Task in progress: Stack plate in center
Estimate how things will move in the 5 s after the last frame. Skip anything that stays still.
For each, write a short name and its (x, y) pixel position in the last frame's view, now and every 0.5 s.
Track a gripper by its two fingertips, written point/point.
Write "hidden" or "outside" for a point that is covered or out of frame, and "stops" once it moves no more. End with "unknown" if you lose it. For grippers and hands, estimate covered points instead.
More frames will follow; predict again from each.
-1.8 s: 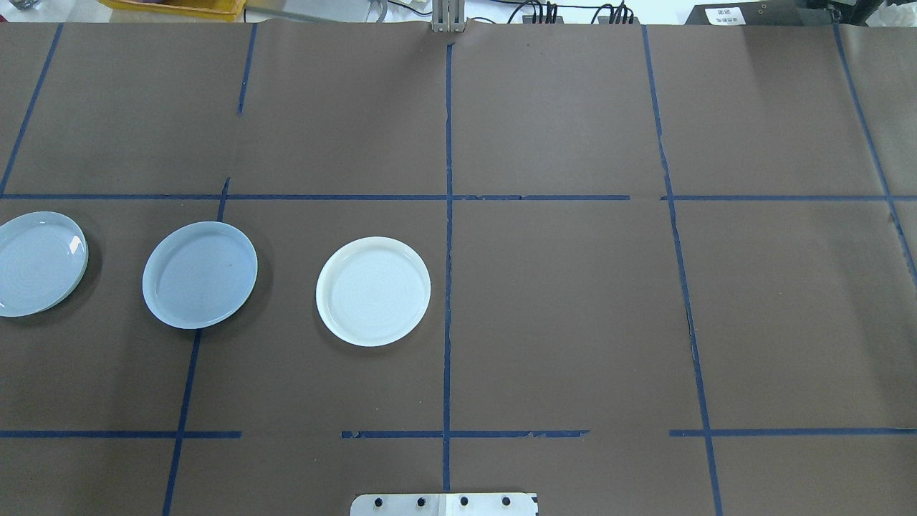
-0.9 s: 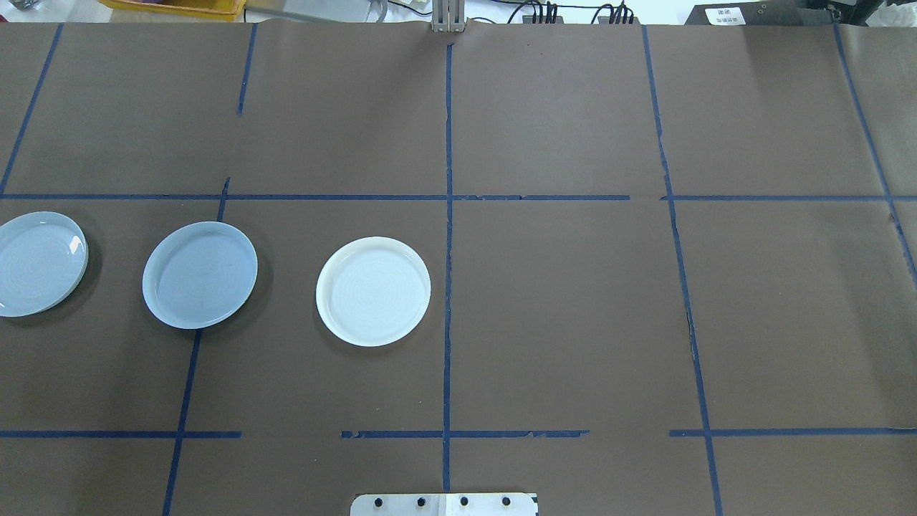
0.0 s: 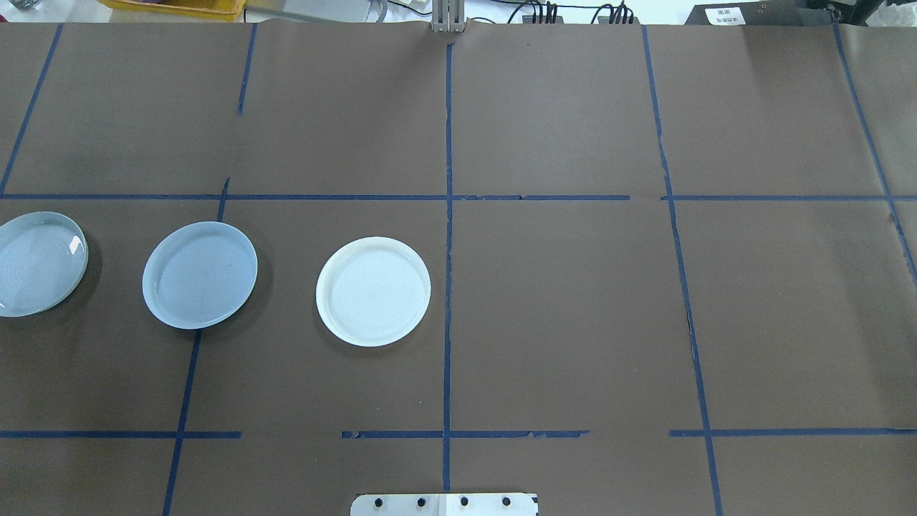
pale blue plate: (30, 264) (30, 264) (30, 264) (30, 264) (30, 264) (33, 268) (50, 281) (92, 247) (149, 245) (183, 258) (196, 270)
black gripper: outside outside outside outside outside outside (4, 275)/(0, 281) (40, 249)/(35, 254) (96, 252)/(90, 256) (130, 265)/(124, 269) (154, 264)/(124, 275)

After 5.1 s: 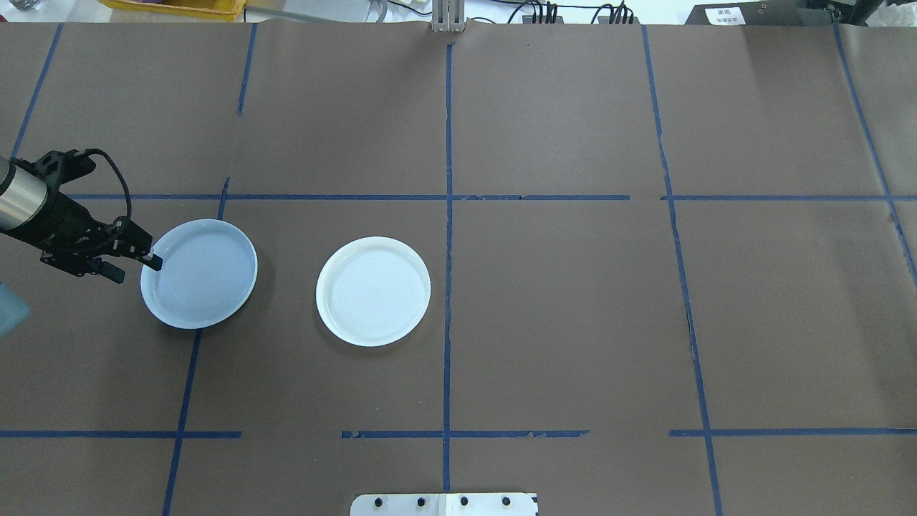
white plate: (372, 291) (372, 291) (372, 291) (372, 291) (380, 290) (383, 282) (384, 282) (346, 267) (236, 261) (206, 267) (184, 287)
black gripper: (160, 264)/(123, 277) (248, 243)/(204, 265) (322, 245)/(273, 272) (347, 268)/(302, 292) (340, 281)/(321, 291) (335, 292)/(328, 295) (334, 298)/(328, 299) (292, 278)/(286, 282) (179, 266)/(174, 270) (149, 271)/(143, 274) (130, 289)/(123, 292)

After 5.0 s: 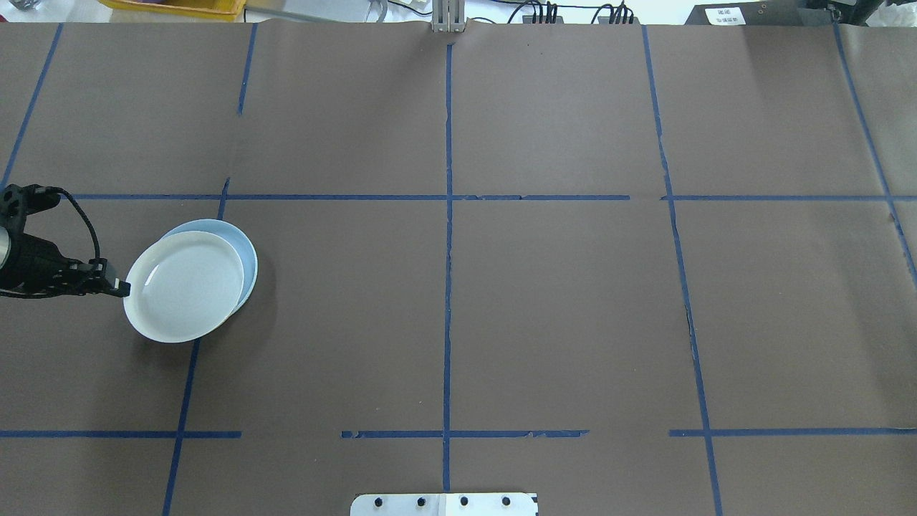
white plate: (183, 287) (195, 276) stops
black gripper: (130, 290)/(123, 292) (124, 266)/(90, 279) (105, 248)/(62, 264) outside outside outside outside outside outside outside outside

